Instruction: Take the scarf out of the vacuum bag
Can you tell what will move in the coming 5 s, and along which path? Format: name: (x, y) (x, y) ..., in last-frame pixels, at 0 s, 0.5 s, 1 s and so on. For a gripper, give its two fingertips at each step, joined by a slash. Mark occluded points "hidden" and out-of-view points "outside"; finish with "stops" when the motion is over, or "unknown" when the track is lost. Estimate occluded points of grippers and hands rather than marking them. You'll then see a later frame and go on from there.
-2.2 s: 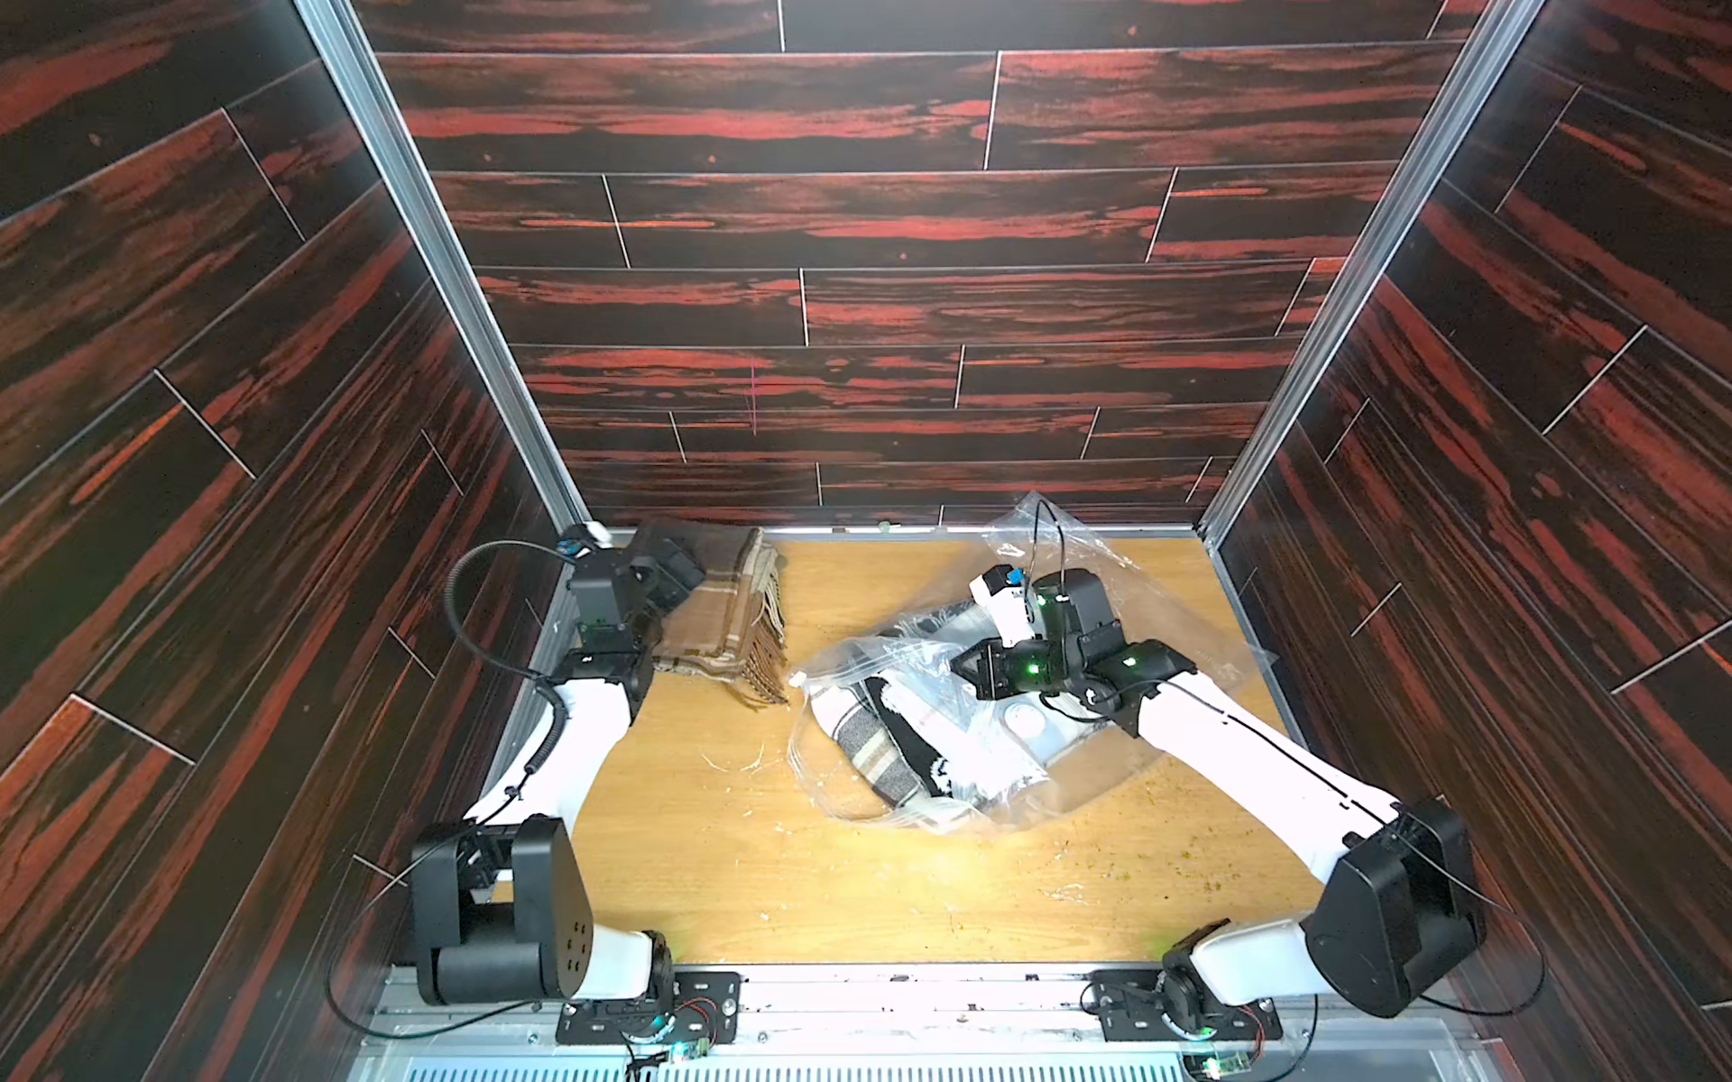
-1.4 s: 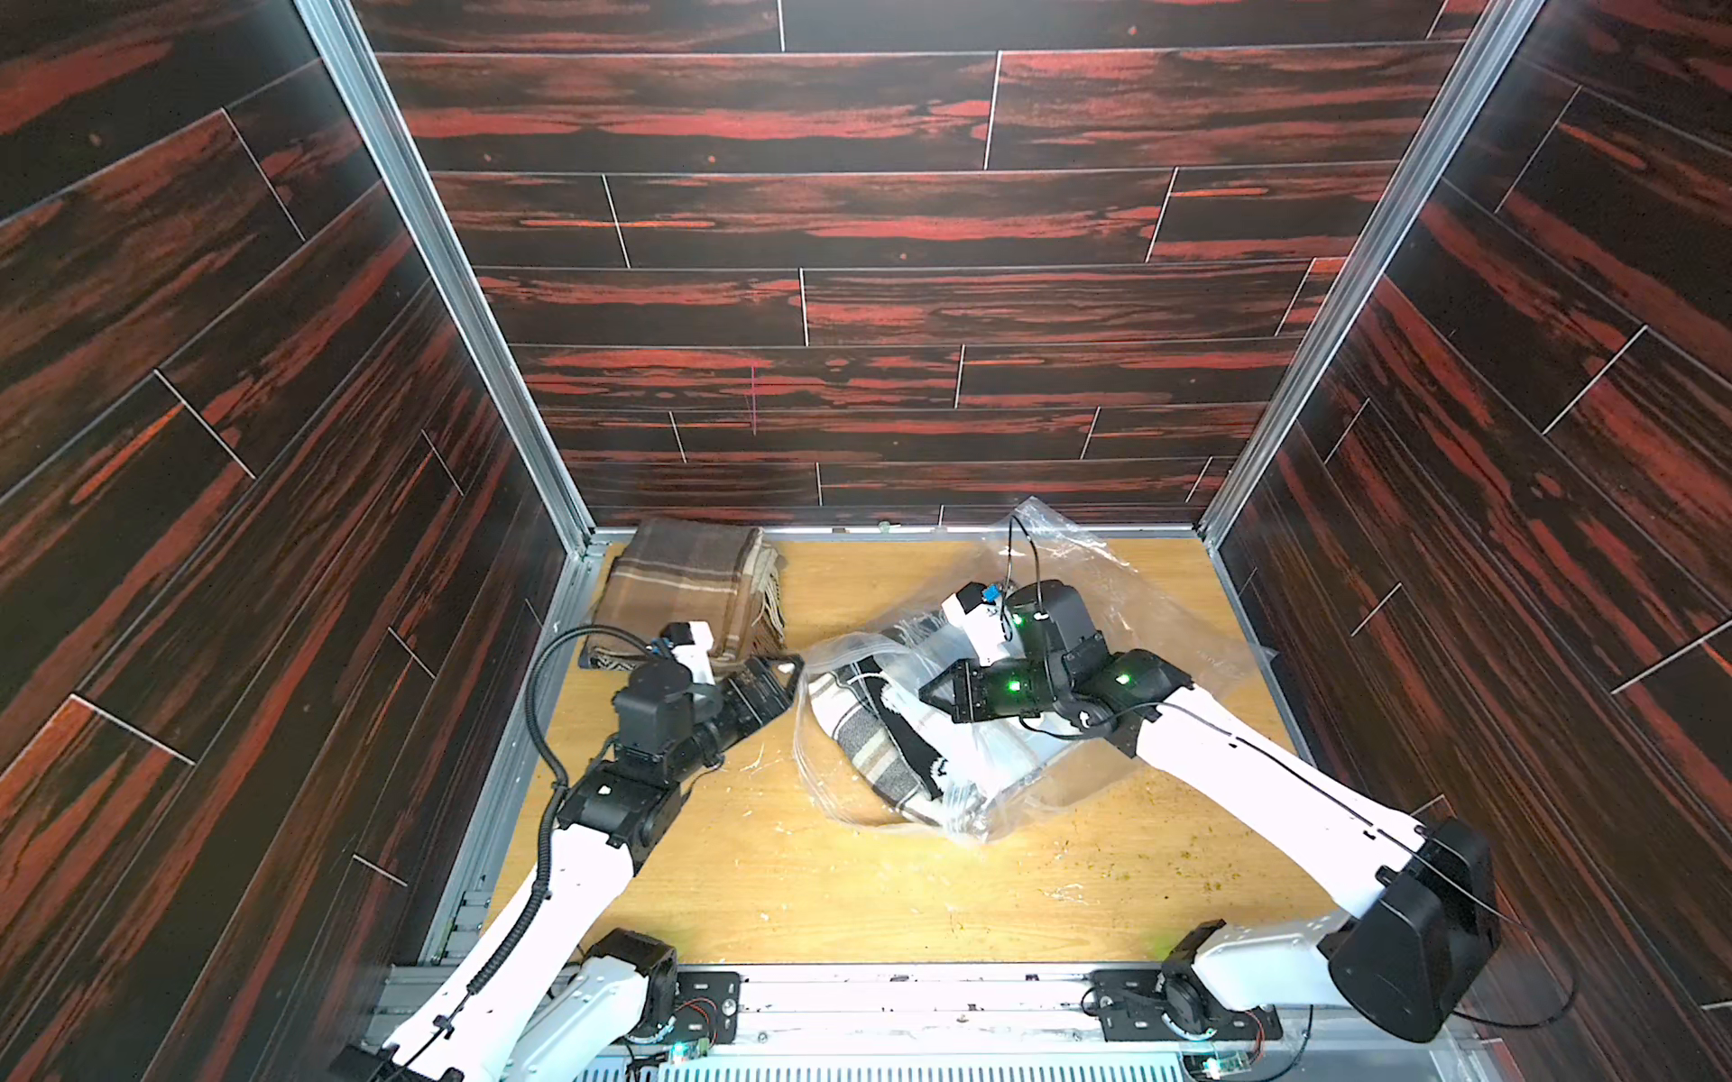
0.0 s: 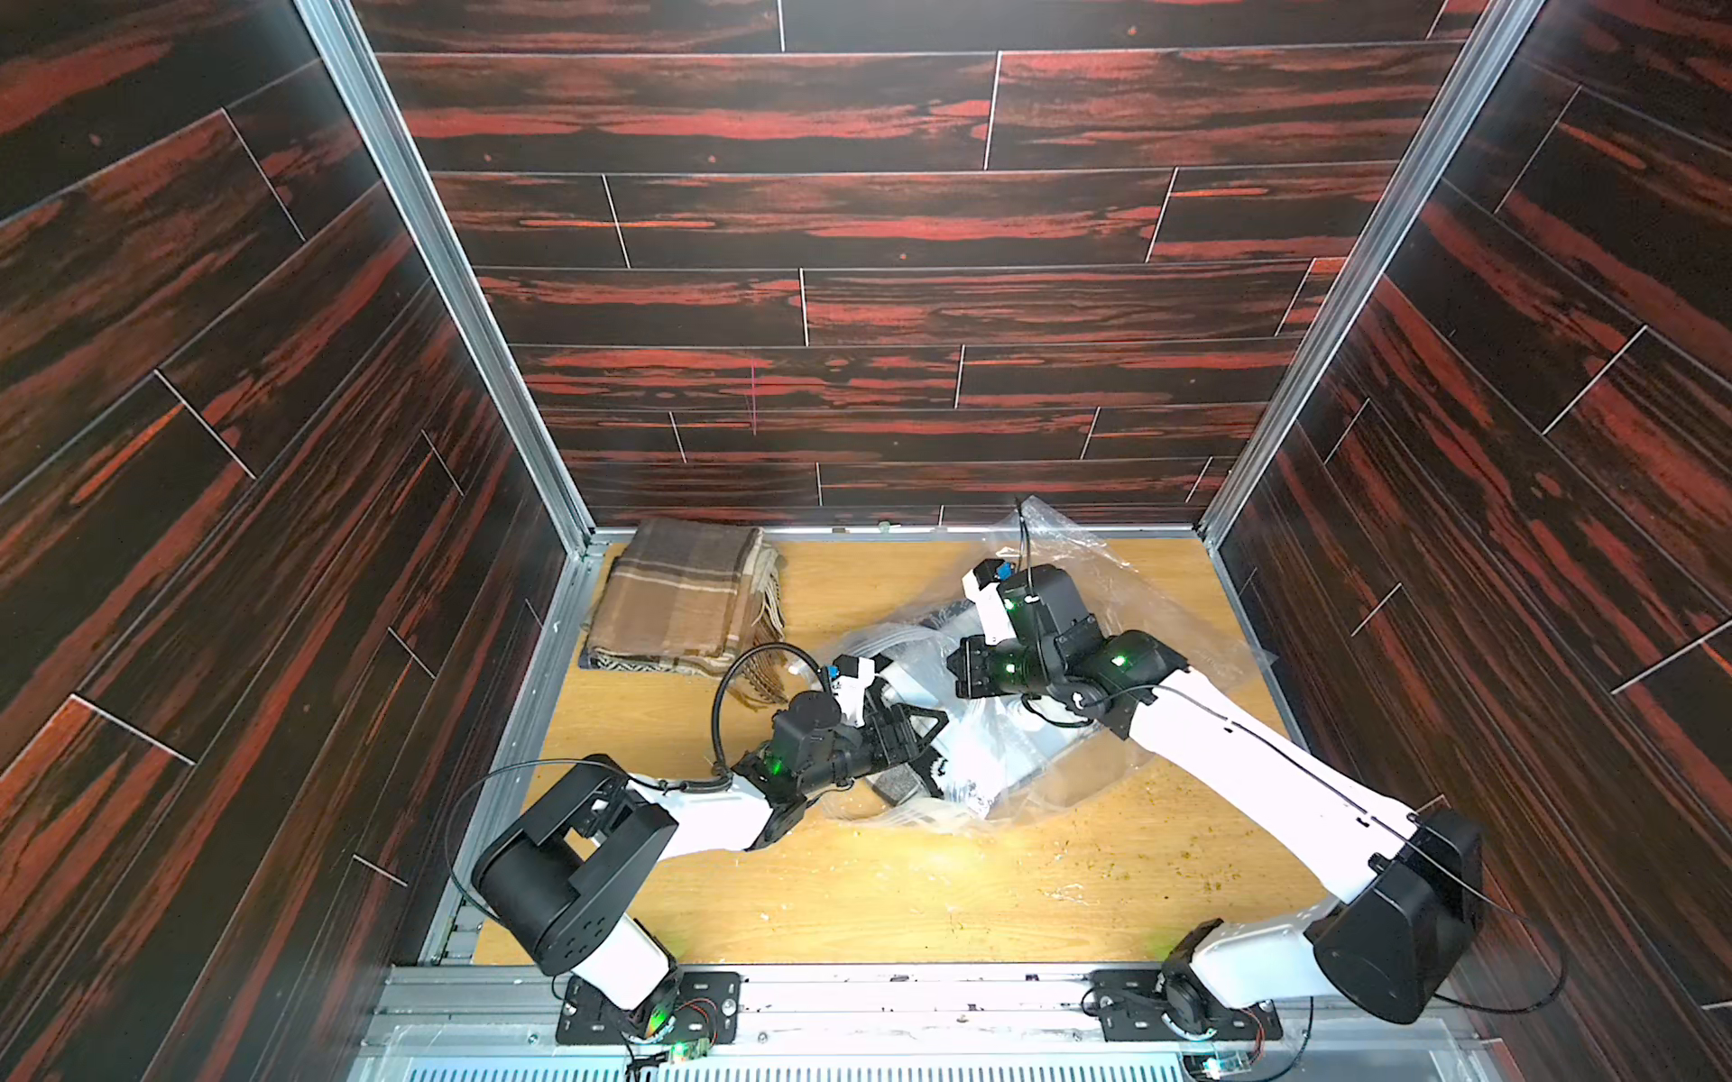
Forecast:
pale blue and white fringed scarf: (982, 714) (984, 712) (985, 711) (985, 711) (985, 711) (985, 711) (984, 711) (980, 711) (961, 712) (913, 717) (842, 716)
left gripper: (944, 714)/(939, 763) (951, 718)/(937, 765) (956, 711)/(940, 757) (959, 705)/(943, 751) (960, 705)/(944, 750) (955, 715)/(941, 751) (952, 716)/(939, 749) (944, 714)/(932, 750) (913, 726)/(904, 755) (858, 729)/(848, 756) (796, 721)/(787, 744)

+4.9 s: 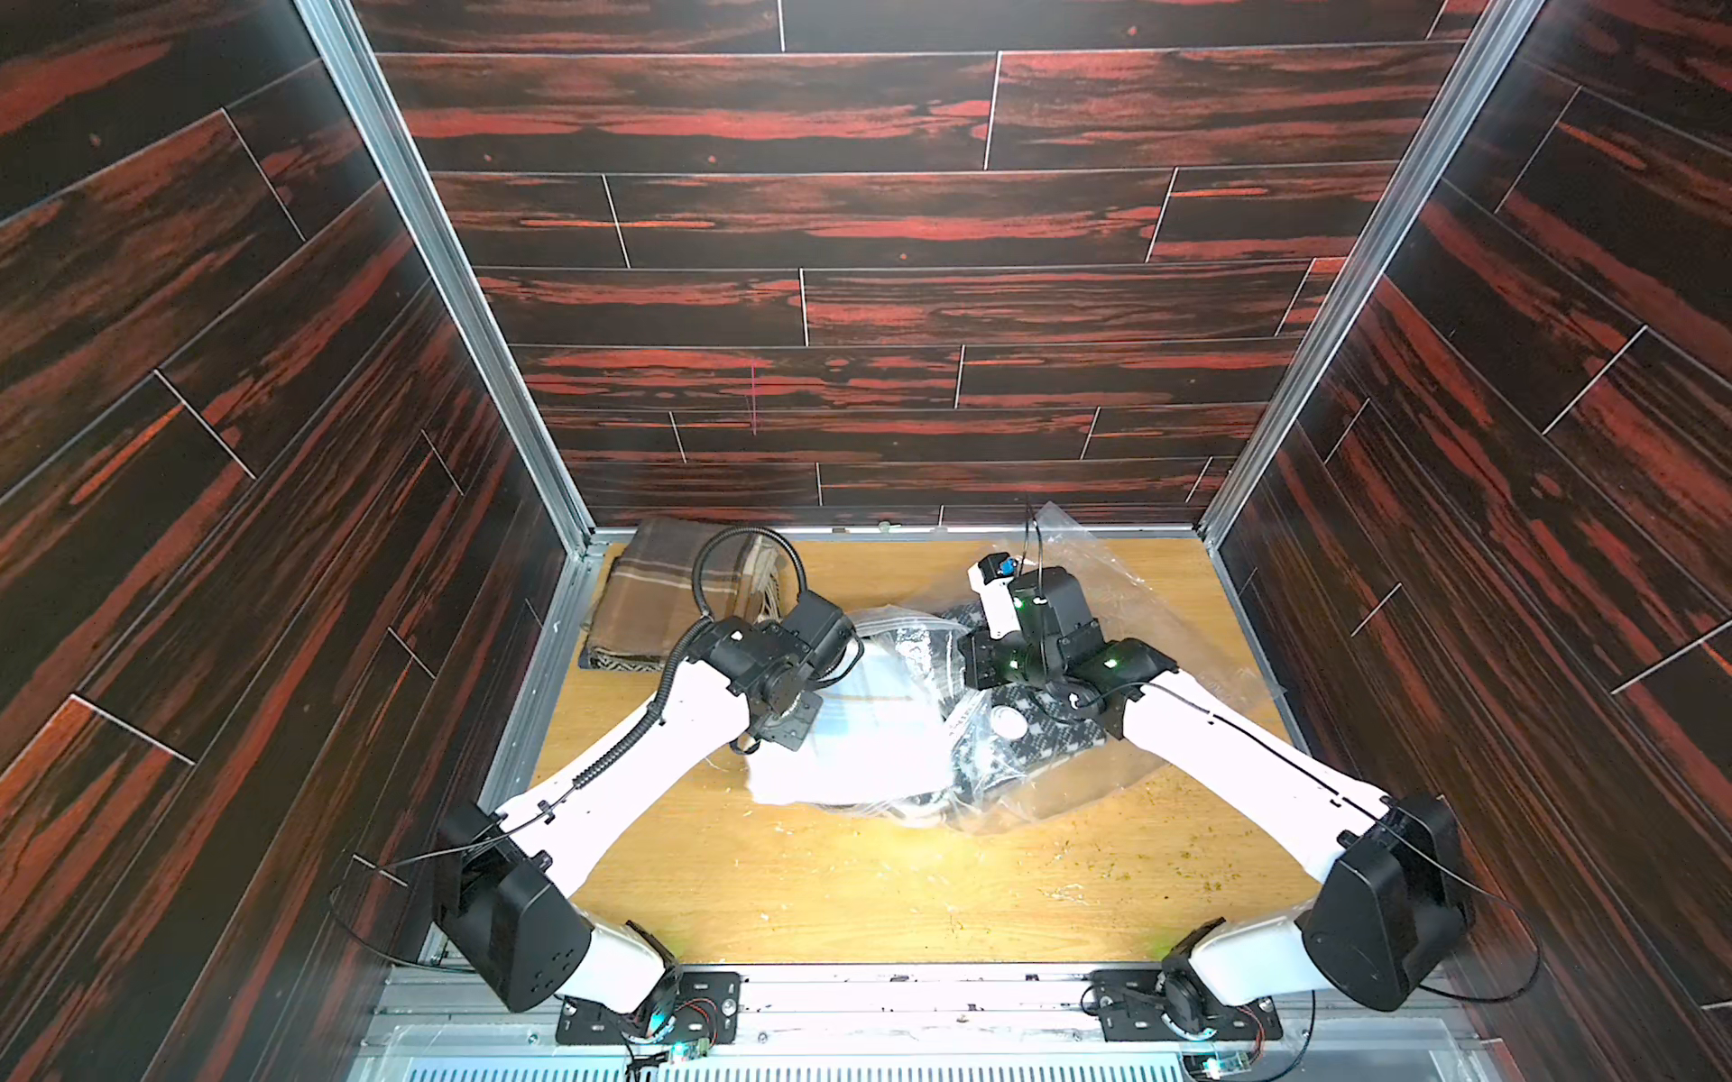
pale blue and white fringed scarf: (855, 717) (792, 713) (728, 709) (682, 677) (663, 638) (654, 619) (658, 597) (670, 575) (678, 569) stops
left gripper: (806, 725)/(796, 749) (756, 703)/(755, 722) (706, 682)/(714, 695) (668, 641)/(678, 652) (652, 606)/(663, 617) (644, 575)/(656, 584) (646, 539)/(660, 546) (653, 510)/(666, 516) (657, 502)/(674, 507) (656, 505)/(680, 511) (655, 509)/(686, 514)

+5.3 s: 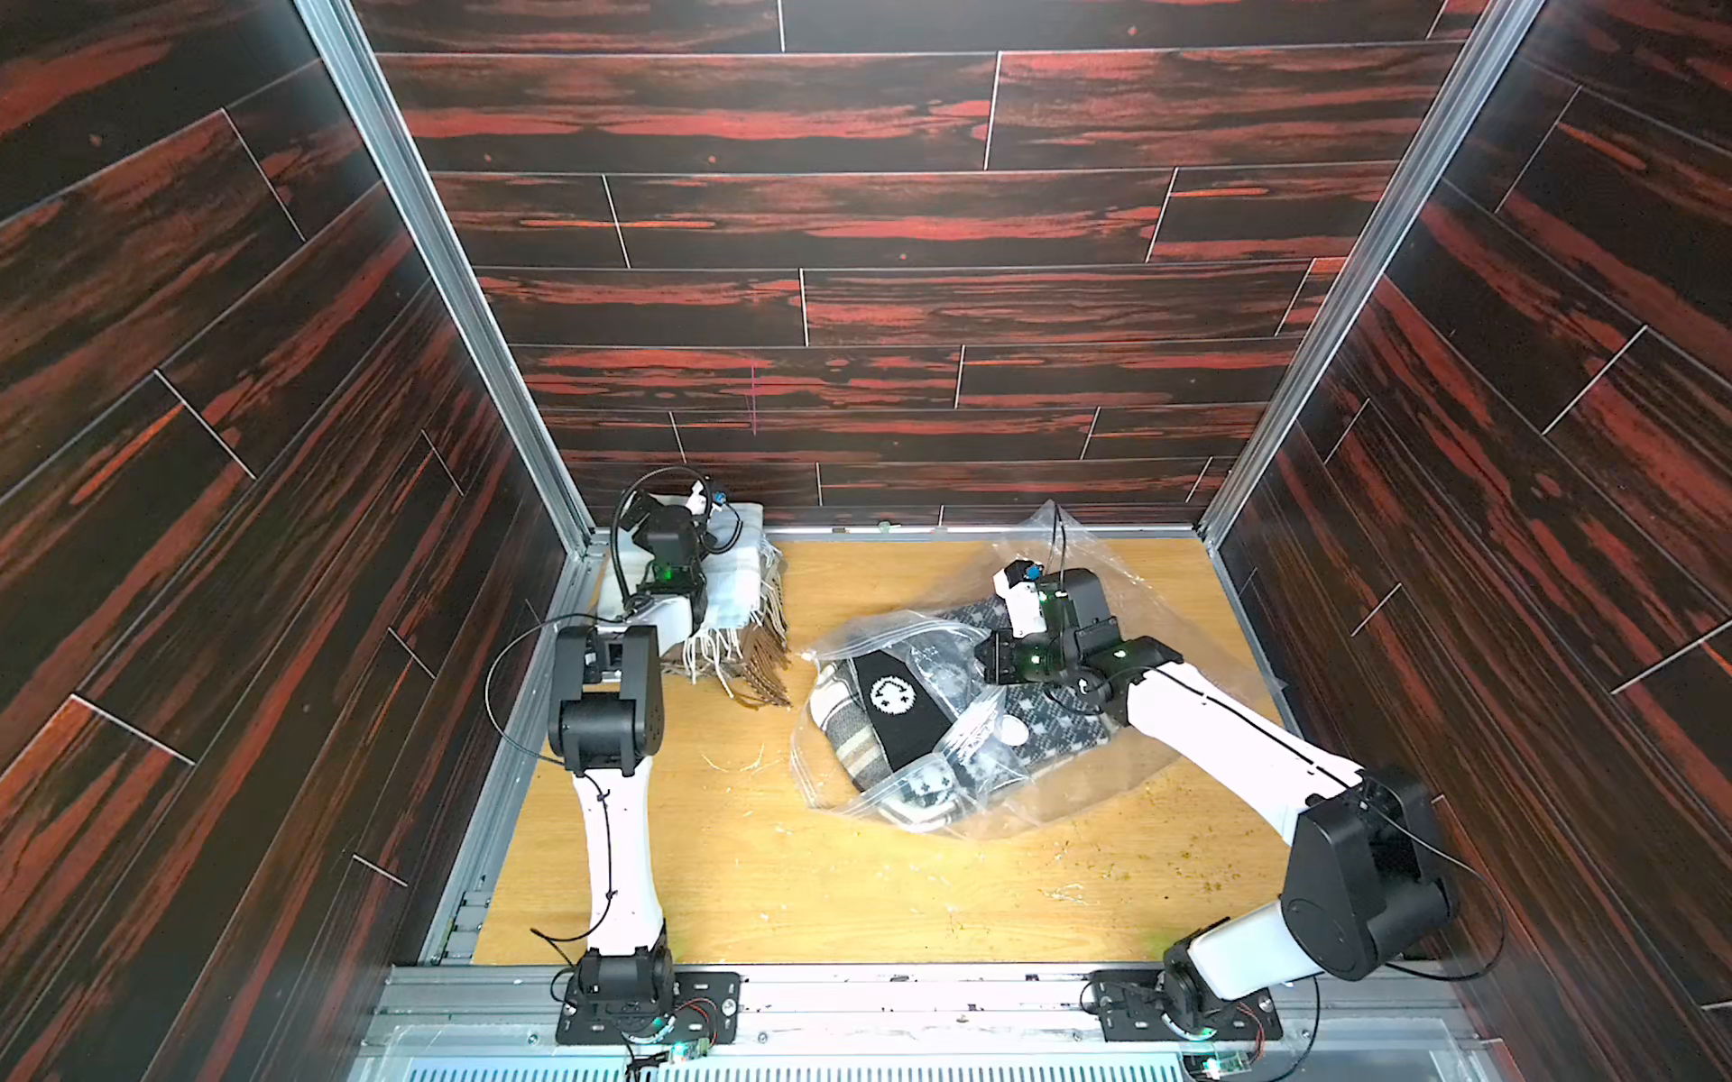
left gripper: (655, 511)/(690, 517) (635, 496)/(699, 499) (643, 507)/(689, 546) (730, 594)/(752, 628) (810, 672)/(823, 702) (847, 697)/(855, 726) (874, 709)/(880, 738) (886, 707)/(890, 740) (897, 704)/(897, 739) stops

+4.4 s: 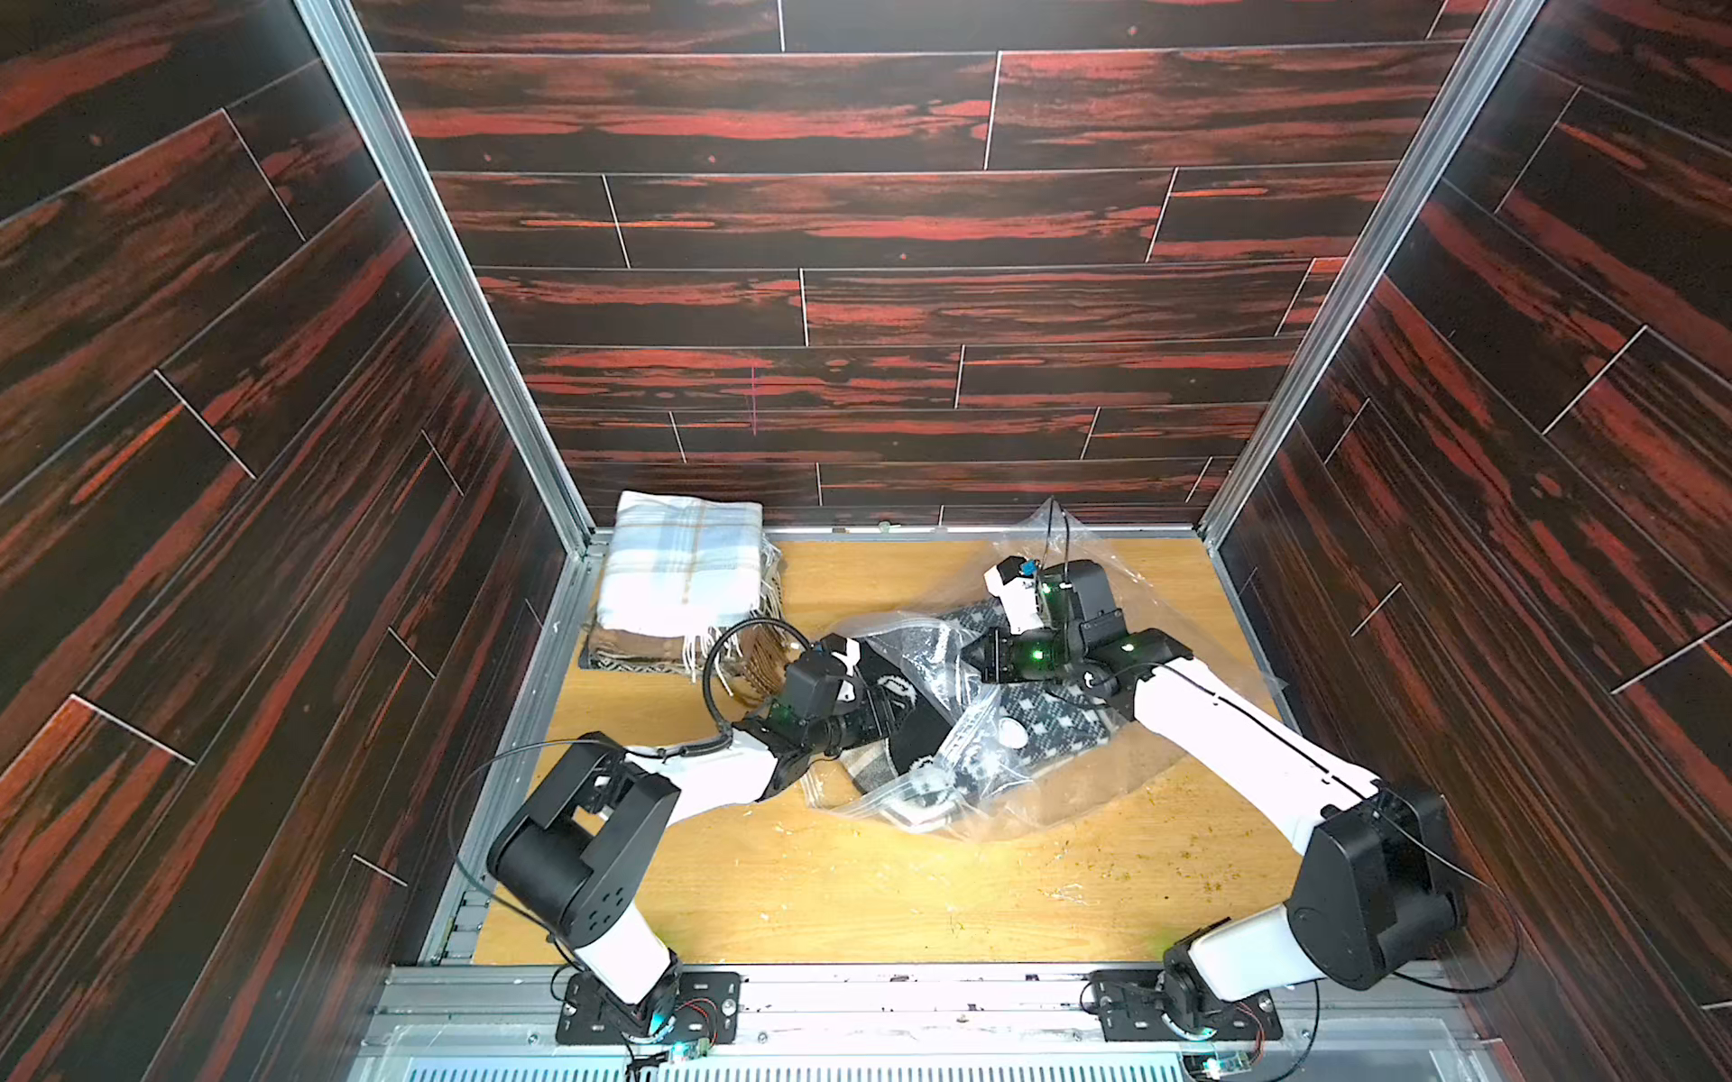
clear plastic vacuum bag: (1031, 690) (1031, 686) (1028, 685) (1022, 687) (1017, 689) (1003, 693) (988, 698) (1011, 694) (1074, 689) (1086, 691) (1068, 692)
black and white smiley houndstooth scarf: (974, 717) (974, 713) (969, 714) (960, 717) (951, 721) (937, 731) (922, 742) (944, 730) (1008, 709) (1002, 707) (954, 708)
brown and cream plaid scarf: (964, 725) (964, 721) (958, 723) (948, 728) (938, 734) (931, 740) (921, 746) (940, 734) (1002, 714) (1010, 713) (983, 714)
left gripper: (907, 701)/(901, 736) (907, 710)/(901, 742) (900, 711)/(895, 741) (889, 707)/(885, 735) (878, 702)/(875, 730) (874, 713)/(870, 739) (864, 730)/(857, 754) (879, 708)/(870, 730) (947, 670)/(935, 688) (981, 655)/(968, 671) (982, 646)/(970, 662)
right gripper: (964, 649)/(966, 657) (960, 636)/(962, 644) (958, 632)/(961, 640) (958, 635)/(961, 643) (958, 637)/(961, 645) (927, 656)/(929, 664) (906, 680)/(910, 688) (951, 678)/(955, 687) (1024, 658)/(1026, 666) (1024, 655)/(1027, 663) (991, 660)/(993, 668)

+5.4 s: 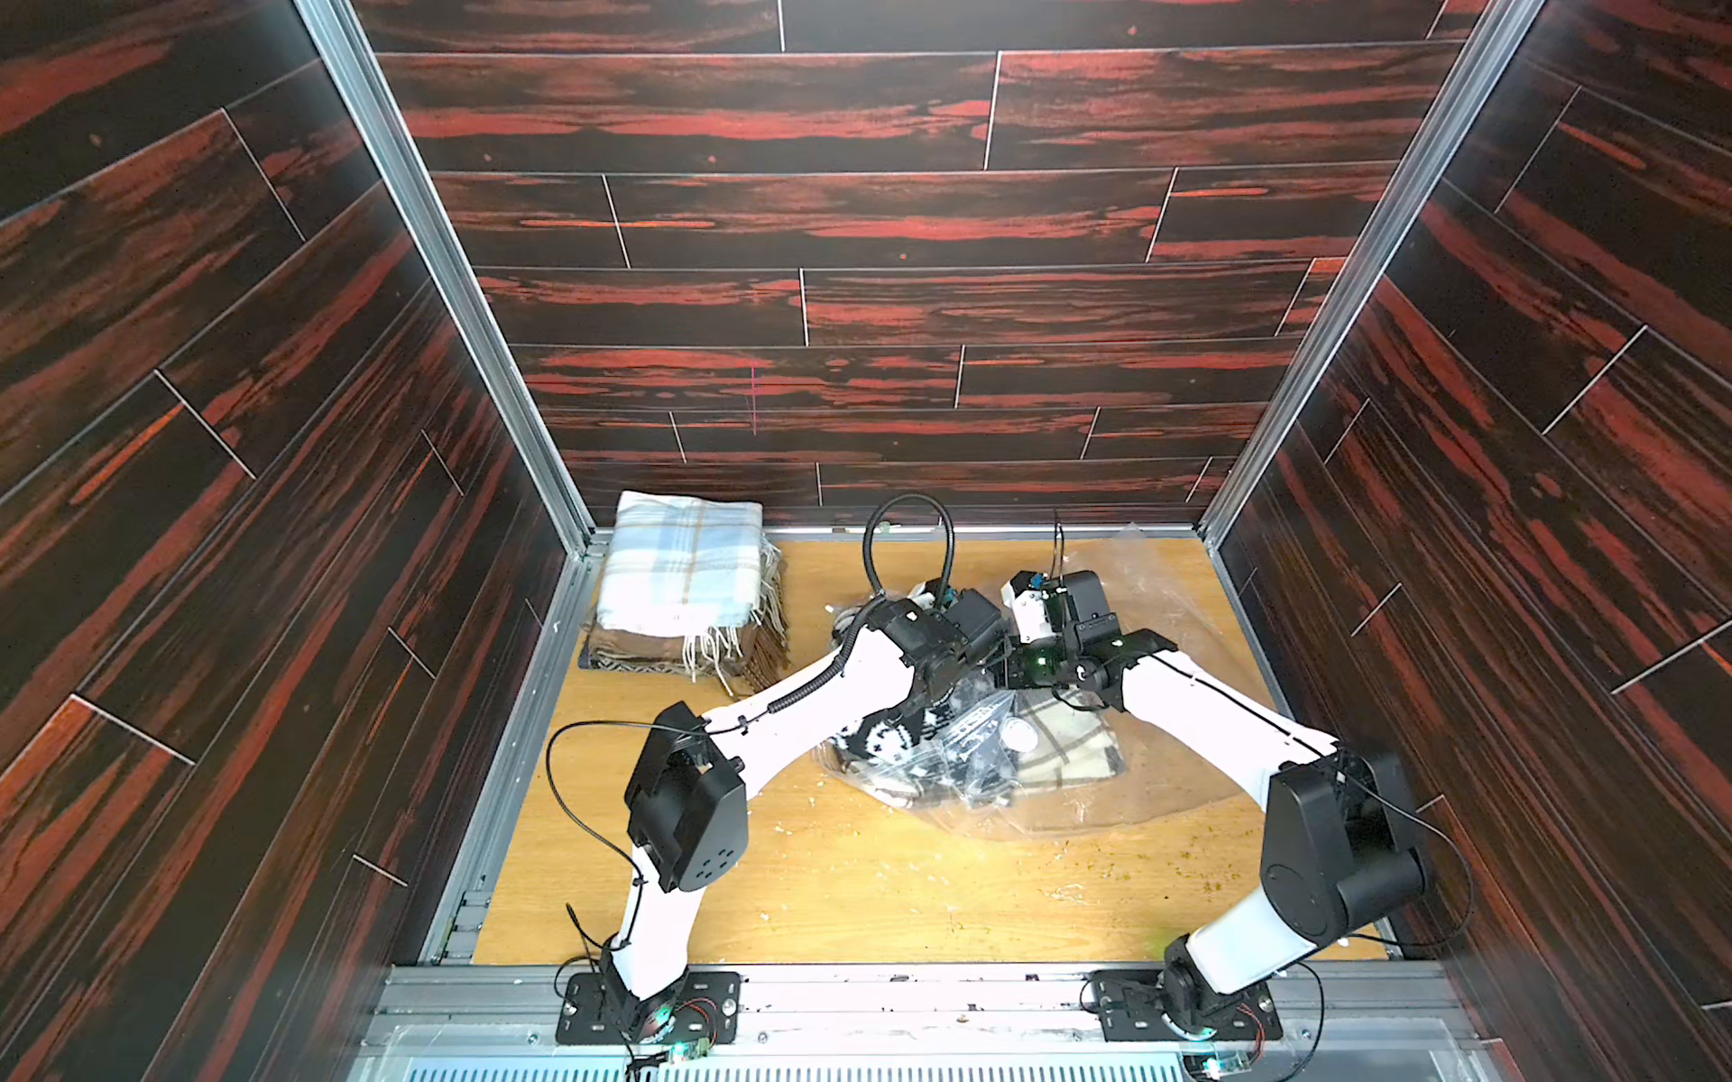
black and white smiley houndstooth scarf: (928, 706) (882, 698) (810, 683) (725, 657) (678, 619) (678, 589) (667, 564) (681, 570) stops
left gripper: (980, 665)/(966, 679) (908, 667)/(903, 678) (802, 645)/(811, 658) (699, 610)/(711, 621) (644, 577)/(657, 585) (625, 542)/(639, 549) (607, 510)/(620, 515) (622, 504)/(636, 509) (633, 509)/(648, 513) (640, 514)/(659, 516) (634, 514)/(667, 515)

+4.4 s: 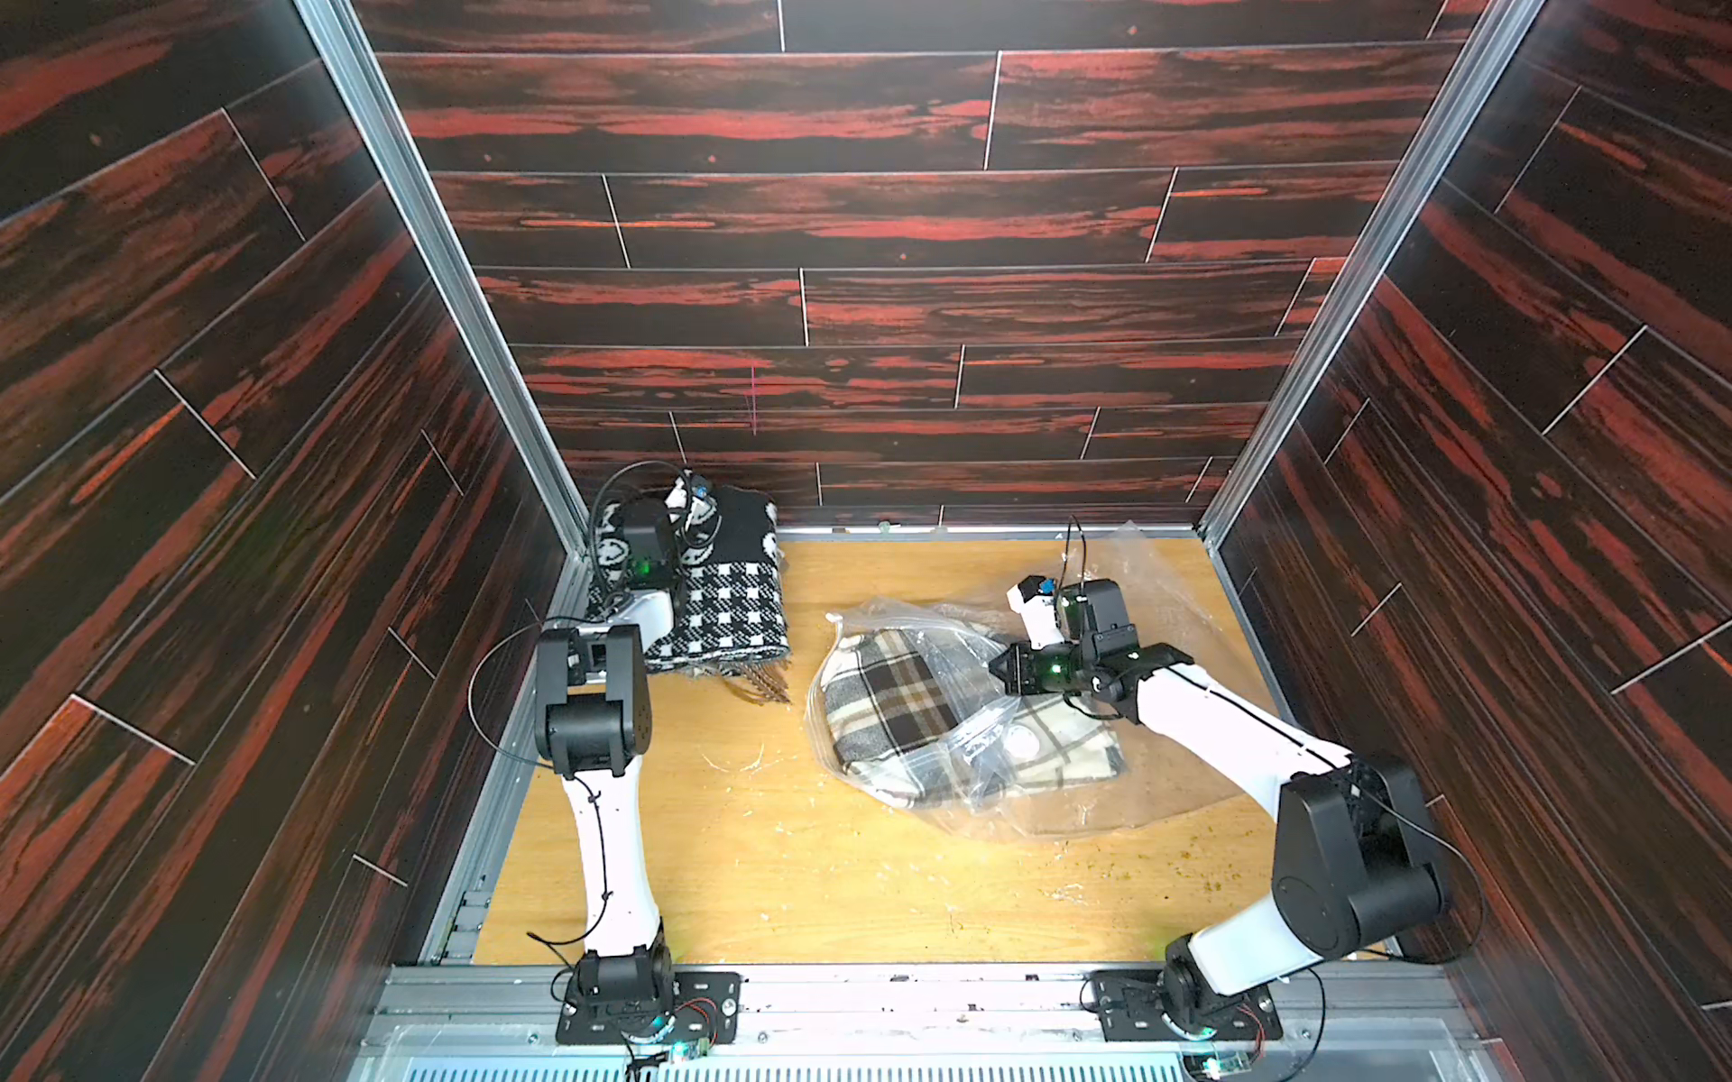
left gripper: (641, 514)/(658, 517) (635, 514)/(665, 515) (636, 510)/(682, 510) (665, 493)/(738, 488) (652, 450)/(685, 511) (708, 585)/(730, 628) (783, 672)/(788, 711) (842, 715)/(840, 745) (874, 717)/(871, 747) (889, 708)/(884, 740) (905, 708)/(900, 738)

